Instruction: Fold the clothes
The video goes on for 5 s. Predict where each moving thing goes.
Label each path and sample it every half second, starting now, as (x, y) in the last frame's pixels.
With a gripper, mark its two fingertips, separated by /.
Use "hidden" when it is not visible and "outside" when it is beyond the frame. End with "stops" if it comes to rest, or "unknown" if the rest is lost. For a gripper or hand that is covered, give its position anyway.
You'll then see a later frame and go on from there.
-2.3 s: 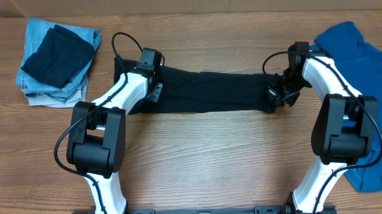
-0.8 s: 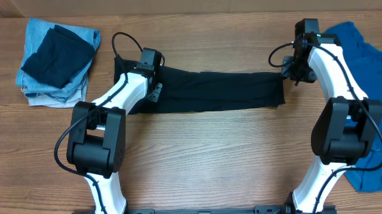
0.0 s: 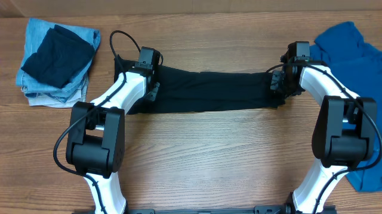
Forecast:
black garment: (196, 89) (196, 89) (196, 89) (196, 89) (196, 89) (186, 89) (181, 89) (178, 89) stops
robot's left gripper: (133, 90)/(146, 94) (136, 85)/(147, 89) (201, 67)/(201, 67) (219, 84)/(219, 84) (230, 85)/(230, 85) (234, 82)/(234, 82) (191, 53)/(192, 53) (188, 54)/(191, 54) (186, 57)/(192, 56) (186, 58)/(192, 57) (213, 76)/(214, 76)
robot's right gripper: (276, 90)/(286, 92) (278, 92)/(279, 92) (280, 86)/(281, 86) (280, 87)/(280, 87) (278, 86)/(278, 86) (248, 79)/(248, 79) (220, 78)/(220, 78) (219, 85)/(220, 85) (210, 85)/(211, 85) (196, 90)/(207, 88) (231, 83)/(237, 83)

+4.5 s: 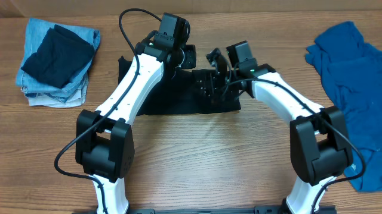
black garment: (177, 89) (177, 89) (177, 89) (177, 89) (177, 89) (177, 89) (177, 89) (177, 89) (177, 89) (178, 90) (190, 88)
robot's left gripper: (186, 58)/(192, 57) (213, 76)/(214, 76) (203, 86)/(205, 86) (207, 75)/(209, 75) (202, 100)/(204, 100) (203, 100)/(205, 100) (198, 68)/(207, 69) (182, 55)/(196, 56) (151, 59)/(166, 57) (149, 60)/(163, 59) (151, 62)/(161, 61)
robot's right gripper: (196, 90)/(207, 88) (231, 83)/(237, 83) (234, 96)/(238, 95) (234, 96)/(238, 95) (234, 85)/(237, 85) (231, 85)/(233, 85) (232, 79)/(242, 77) (232, 85)/(247, 83) (232, 94)/(246, 92) (231, 97)/(233, 97) (259, 93)/(260, 93)

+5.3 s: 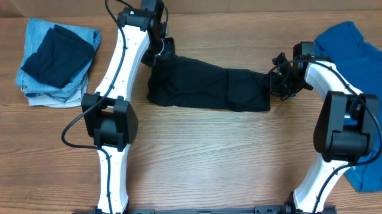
black garment: (206, 85) (218, 80) (207, 79) (203, 77) (199, 76) (199, 77) (199, 77) (193, 77) (187, 79) stops
robot's left gripper: (168, 62)/(168, 62) (171, 81)/(171, 81) (207, 74)/(207, 74) (198, 72)/(198, 72) (196, 56)/(197, 56) (211, 75)/(211, 75) (209, 72)/(209, 72) (174, 46)/(176, 46) (163, 45)/(164, 45) (185, 68)/(185, 68) (165, 72)/(165, 72)
robot's right gripper: (268, 93)/(268, 93) (275, 74)/(275, 74) (245, 71)/(245, 71) (232, 62)/(232, 62) (215, 65)/(215, 65) (220, 65)/(221, 65) (219, 65)/(219, 64) (195, 70)/(196, 70) (176, 63)/(198, 59) (237, 58)/(262, 60) (239, 59)/(265, 61)

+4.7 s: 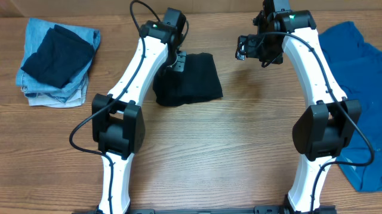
robot's left gripper: (171, 69)/(171, 69) (165, 80)/(165, 80) (173, 80)/(173, 80) (176, 83)/(176, 83) (160, 65)/(160, 65) (170, 46)/(171, 46) (189, 66)/(189, 66) (181, 87)/(181, 87) (180, 80)/(180, 80) (171, 92)/(171, 92) (139, 77)/(166, 72)
robot's right gripper: (239, 59)/(264, 61) (240, 60)/(267, 61) (244, 60)/(272, 61) (253, 60)/(281, 61) (261, 59)/(290, 60) stops

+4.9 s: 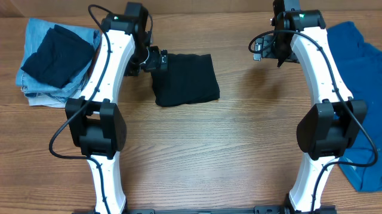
black garment: (186, 80) (186, 80) (186, 80) (189, 79) (191, 78) (190, 78) (181, 77) (180, 78) (181, 75) (168, 59) (116, 38)
robot's left gripper: (138, 75)/(165, 70) (144, 82)/(169, 80) (148, 78)/(172, 79) (154, 77)/(177, 77) (159, 81)/(180, 80) (170, 82)/(171, 82) (154, 80)/(155, 80) (144, 76)/(164, 75) (164, 82)/(165, 82) (152, 56)/(153, 56) (100, 24)/(101, 24)

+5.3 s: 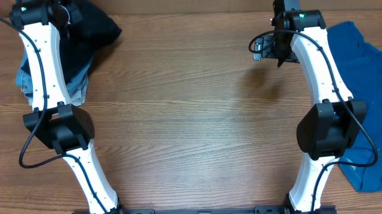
black garment: (85, 26) (58, 39) (60, 49) (58, 50) (58, 50) (53, 55) (56, 53) (57, 52) (55, 53) stops
robot's left gripper: (71, 18)/(72, 17) (35, 24)/(36, 23) (41, 59)/(42, 58) (14, 63)/(36, 48) (38, 48)/(38, 48) (37, 69)/(37, 69) (46, 62)/(47, 62) (52, 61)/(52, 60) (25, 69)/(25, 69) (21, 78)/(21, 78) (21, 68)/(22, 68)

